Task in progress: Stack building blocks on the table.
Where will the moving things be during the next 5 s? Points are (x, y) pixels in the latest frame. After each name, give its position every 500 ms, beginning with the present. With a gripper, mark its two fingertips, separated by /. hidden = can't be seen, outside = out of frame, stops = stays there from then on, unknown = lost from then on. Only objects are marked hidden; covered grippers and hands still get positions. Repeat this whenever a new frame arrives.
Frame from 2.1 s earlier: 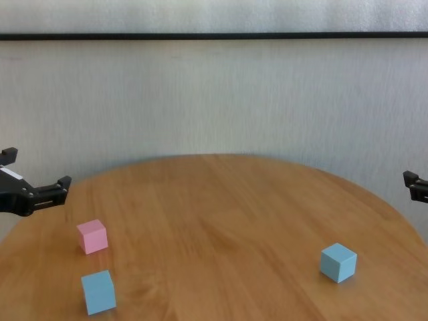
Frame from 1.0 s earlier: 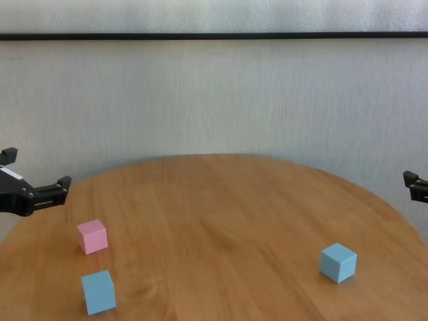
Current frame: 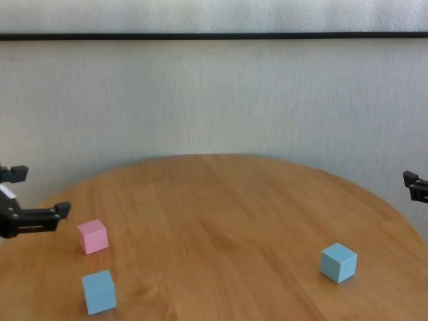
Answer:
robot's left gripper: (38, 172)/(75, 205) (53, 199)/(80, 233) (74, 221)/(93, 255) (86, 241)/(100, 275) (93, 248)/(107, 283) (100, 255)/(113, 291) (103, 264)/(116, 300) (104, 268)/(118, 304) (104, 269)/(117, 304) (107, 272)/(117, 299) (108, 273)/(114, 290)

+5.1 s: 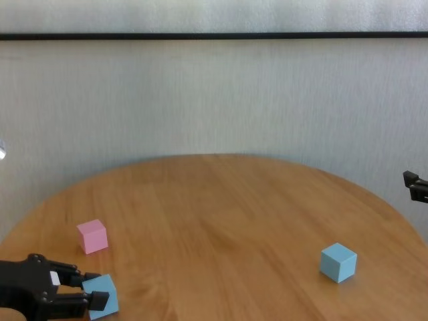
light blue cube: (101, 296) (133, 269) (165, 241) (183, 257) (188, 267) (191, 273) (193, 280) (192, 283) (191, 287) stops
robot's left gripper: (108, 271)/(114, 286) (124, 243)/(130, 257) (167, 224)/(173, 239) (191, 237)/(197, 253) (197, 254)/(203, 270) (201, 260)/(207, 277) (200, 258)/(207, 277) (198, 248)/(209, 278) (178, 196)/(200, 225) (121, 135)/(157, 150) (81, 120)/(123, 128)

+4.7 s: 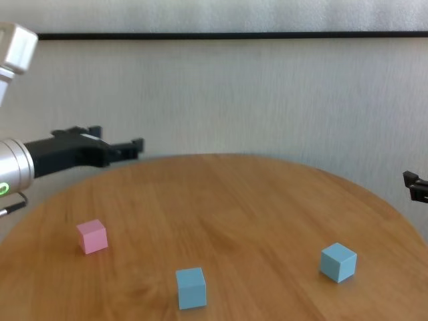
robot's left gripper: (100, 125)/(139, 136) (78, 119)/(121, 128) (81, 121)/(123, 129) stops
robot's right gripper: (403, 175)/outside (393, 174)/outside (346, 183)/(393, 163) (314, 225)/(360, 203) (322, 255)/(366, 231) (320, 261)/(363, 239) (312, 264)/(355, 244) (307, 270)/(350, 250) (309, 268)/(348, 250) (315, 265)/(342, 253) (320, 261)/(337, 253)

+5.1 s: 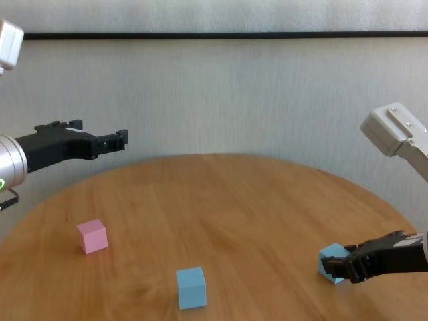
light blue cube: (336, 263) (320, 248) (268, 232) (223, 239) (204, 255) (196, 255) (194, 259) (192, 261) (192, 263) stops
robot's right gripper: (320, 260)/(336, 252) (298, 243)/(313, 233) (250, 236)/(261, 221) (211, 246)/(221, 230) (192, 258)/(201, 242) (185, 262)/(194, 246) (183, 265)/(191, 249) (181, 267)/(189, 251) (181, 268)/(189, 252) (178, 272)/(190, 249) (175, 276)/(194, 239)

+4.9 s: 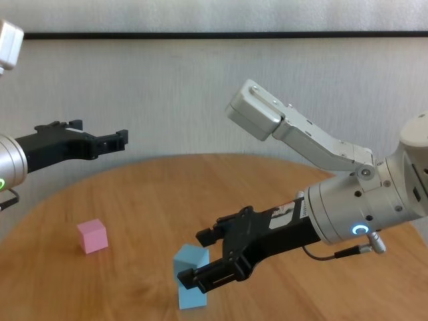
robot's left gripper: (83, 121)/(125, 130) (83, 121)/(125, 130) (83, 121)/(125, 130) (75, 123)/(117, 133) (76, 141)/(114, 154) (90, 180)/(123, 197) (88, 201)/(119, 221) (86, 206)/(115, 226) (83, 205)/(112, 225) (83, 207)/(112, 226) (87, 213)/(114, 233)
robot's right gripper: (175, 277)/(193, 243) (180, 247)/(205, 210) (223, 193)/(255, 165) (248, 185)/(282, 159) (245, 184)/(279, 158) stops

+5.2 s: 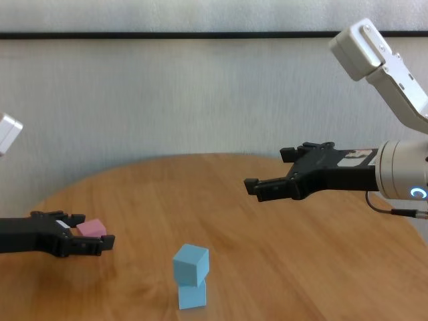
pink cube: (92, 237) (92, 237) (92, 237) (92, 235) (100, 204) (118, 181) (134, 184) (161, 192) (173, 213) (179, 223) (186, 226)
robot's left gripper: (88, 215)/(115, 234) (90, 216)/(114, 234) (93, 218)/(110, 230) (97, 213)/(108, 221) (107, 184)/(118, 192) (127, 163)/(134, 172) (150, 166)/(154, 176) (175, 174)/(179, 185) (186, 192)/(190, 204) (192, 202)/(196, 214) (199, 207)/(202, 220)

